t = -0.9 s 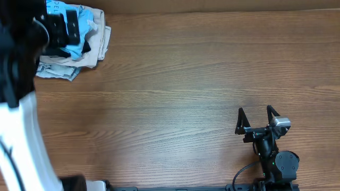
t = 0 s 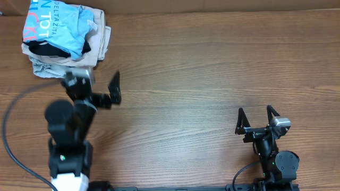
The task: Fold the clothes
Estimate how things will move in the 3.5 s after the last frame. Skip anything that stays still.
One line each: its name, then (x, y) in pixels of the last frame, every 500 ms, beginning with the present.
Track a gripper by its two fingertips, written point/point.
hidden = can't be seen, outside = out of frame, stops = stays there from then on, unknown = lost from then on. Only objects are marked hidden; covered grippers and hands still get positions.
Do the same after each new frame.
robot's left gripper: (86, 67)/(117, 71) (93, 102)/(121, 105) (90, 113)/(117, 112) stops

